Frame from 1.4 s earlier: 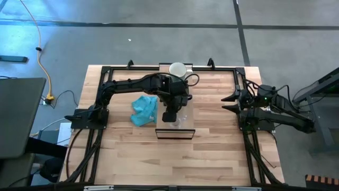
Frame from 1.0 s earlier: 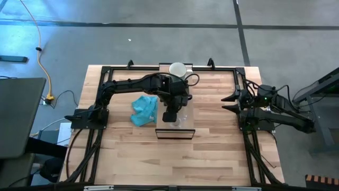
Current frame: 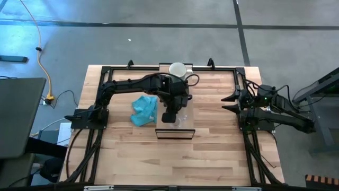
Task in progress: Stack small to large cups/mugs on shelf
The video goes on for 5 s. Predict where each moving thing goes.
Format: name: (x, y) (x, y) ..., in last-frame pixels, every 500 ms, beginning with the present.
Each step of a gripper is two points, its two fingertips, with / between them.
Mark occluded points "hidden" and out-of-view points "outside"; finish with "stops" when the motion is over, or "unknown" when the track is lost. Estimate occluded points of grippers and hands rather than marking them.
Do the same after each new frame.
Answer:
robot's left gripper: (178, 109)/(178, 113) (179, 111)/(178, 115) (180, 111)/(179, 115) (179, 111)/(178, 115) (180, 106)/(179, 110) (173, 97)/(172, 101) (158, 85)/(157, 90) (138, 72)/(138, 77) (110, 67)/(108, 73) (118, 80)/(116, 85) (124, 96)/(123, 101)
robot's right gripper: (221, 107)/(221, 101) (221, 107)/(221, 101) (221, 107)/(221, 101) (221, 107)/(221, 101) (221, 107)/(221, 101) (221, 106)/(220, 100) (221, 102)/(221, 96) (223, 98)/(222, 93) (225, 96)/(224, 90) stops

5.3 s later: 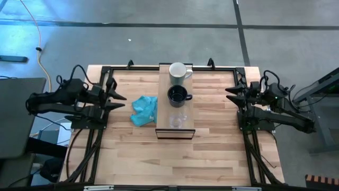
robot's left gripper: (127, 100)/(126, 104) (123, 100)/(121, 105) (125, 103)/(123, 108) (126, 106)/(124, 110) (124, 105)/(123, 109) (123, 105)/(122, 109) (119, 101)/(119, 106) (110, 99)/(110, 104) (115, 101)/(115, 106) (118, 102)/(118, 107) (128, 106)/(128, 110)
robot's right gripper: (226, 95)/(225, 89) (226, 100)/(225, 94) (220, 101)/(219, 94) stops

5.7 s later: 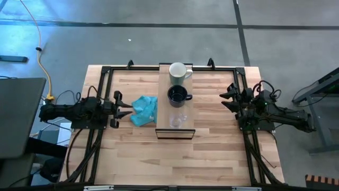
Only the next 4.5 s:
robot's right gripper: (221, 102)/(219, 96) (221, 102)/(219, 96) (226, 105)/(224, 98) (223, 109)/(221, 102) (229, 110)/(227, 102) (228, 113)/(226, 105) (228, 113)/(226, 105) (221, 115)/(219, 108) (217, 116)/(215, 110) (213, 114)/(212, 108)

